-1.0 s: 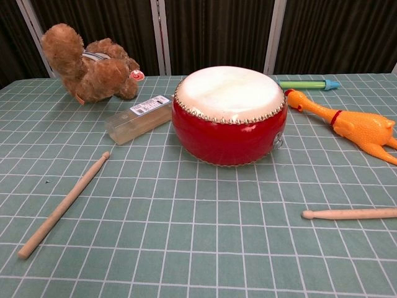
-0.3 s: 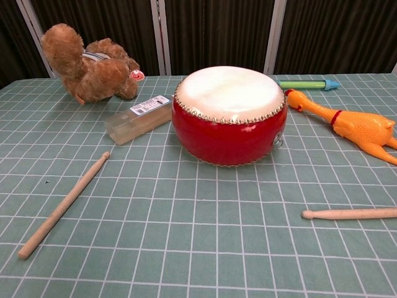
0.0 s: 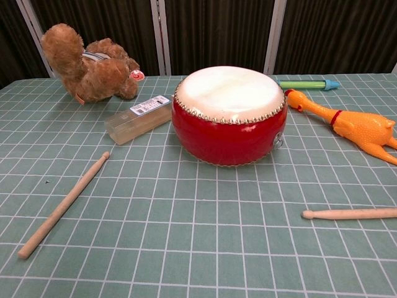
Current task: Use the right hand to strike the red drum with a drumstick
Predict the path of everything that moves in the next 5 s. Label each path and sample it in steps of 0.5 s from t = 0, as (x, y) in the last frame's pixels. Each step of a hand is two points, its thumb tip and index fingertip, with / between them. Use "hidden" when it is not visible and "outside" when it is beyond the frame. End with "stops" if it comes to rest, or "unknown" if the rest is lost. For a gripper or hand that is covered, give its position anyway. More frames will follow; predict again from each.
wooden drumstick: (359, 214) (359, 214) (359, 214) (359, 213) (358, 206) (353, 172) (359, 93) (364, 30) (340, 44) (308, 92) (280, 35)
five-fingered robot hand: outside outside (396, 223)/(390, 201) (396, 223)/(390, 203) (396, 211)/(396, 200) (396, 191)/(395, 181) outside (367, 38)/(379, 23) (352, 60)/(357, 47) (341, 95)/(334, 84) (317, 55)/(319, 36)

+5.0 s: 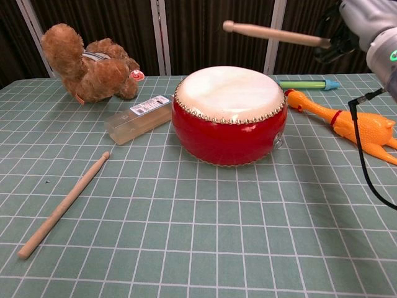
wooden drumstick: (280, 35) (346, 22) (327, 31) (288, 70) (300, 104) (352, 133) (371, 176) (367, 218) (366, 232) stops
five-fingered robot hand: (317, 55)/(319, 36) (340, 34)/(355, 24) (332, 56)/(343, 41) (318, 80)/(320, 65) (327, 100)/(322, 88) (374, 135)/(370, 123) outside (396, 199)/(393, 174) (396, 161)/(386, 144) outside outside

